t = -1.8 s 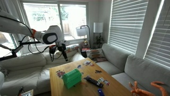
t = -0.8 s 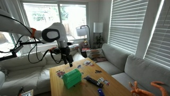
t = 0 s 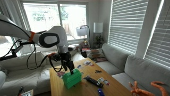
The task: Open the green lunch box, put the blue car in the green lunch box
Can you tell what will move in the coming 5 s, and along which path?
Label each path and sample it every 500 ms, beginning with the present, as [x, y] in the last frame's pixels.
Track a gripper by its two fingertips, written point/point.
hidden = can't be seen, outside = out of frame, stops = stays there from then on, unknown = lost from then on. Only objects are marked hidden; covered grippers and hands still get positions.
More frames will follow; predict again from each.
gripper: [73, 74]/[67, 71] [74, 75]/[68, 72] [75, 76]/[69, 73] [75, 77]/[70, 74] [75, 77]/[71, 73] [74, 74]/[71, 70] [74, 73]/[71, 68] [74, 74]/[70, 67] [74, 74]/[69, 69] [74, 75]/[70, 71] [74, 75]/[71, 71]

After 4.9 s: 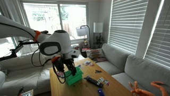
green lunch box: [73, 76] [74, 74] [74, 72] [74, 72] [74, 69] [74, 69] [73, 70] stops
gripper: [74, 75]/[71, 71] [74, 74]/[71, 69] [73, 73]/[71, 66] [73, 73]/[71, 66] [73, 70]/[72, 63] [71, 70]/[70, 63] [71, 71]/[71, 64] [72, 72]/[71, 64] [72, 73]/[71, 65] [72, 73]/[71, 66] [73, 74]/[72, 66]

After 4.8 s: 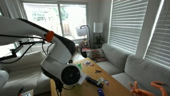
gripper: [73, 74]/[71, 66] [74, 74]/[73, 66] [75, 72]/[73, 65] [76, 72]/[74, 65] [75, 72]/[74, 65] [75, 71]/[73, 64] [73, 71]/[71, 64] stops

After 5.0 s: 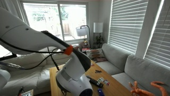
gripper: [73, 70]/[72, 63] [72, 68]/[71, 62] [72, 69]/[71, 62] [72, 70]/[72, 63] [72, 71]/[72, 64] [73, 71]/[72, 64] [73, 71]/[72, 64] [73, 71]/[72, 64] [73, 73]/[73, 63] [74, 73]/[73, 63] [76, 75]/[75, 65]

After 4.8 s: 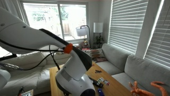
gripper: [76, 74]/[75, 64] [76, 76]/[75, 65] [77, 74]/[75, 63] [77, 76]/[75, 65] [79, 82]/[75, 71] [87, 88]/[78, 78] [101, 92]/[88, 86] [112, 88]/[98, 88] [110, 89]/[97, 89] [108, 91]/[96, 90] [106, 93]/[97, 93]

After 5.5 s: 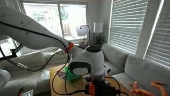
blue toy car: hidden [98, 88] [93, 76] [88, 72] [83, 70] [78, 67] [73, 64] [72, 67] [73, 70] stops
gripper: [104, 95]/[98, 94] [102, 90]/[97, 90] [96, 77]/[91, 77] [91, 73]/[87, 73] [87, 72]/[83, 72] [78, 66]/[74, 66] [74, 66]/[71, 65] [73, 67]/[70, 66] [74, 67]/[69, 65] [76, 65]/[70, 62] [77, 62]/[70, 59]

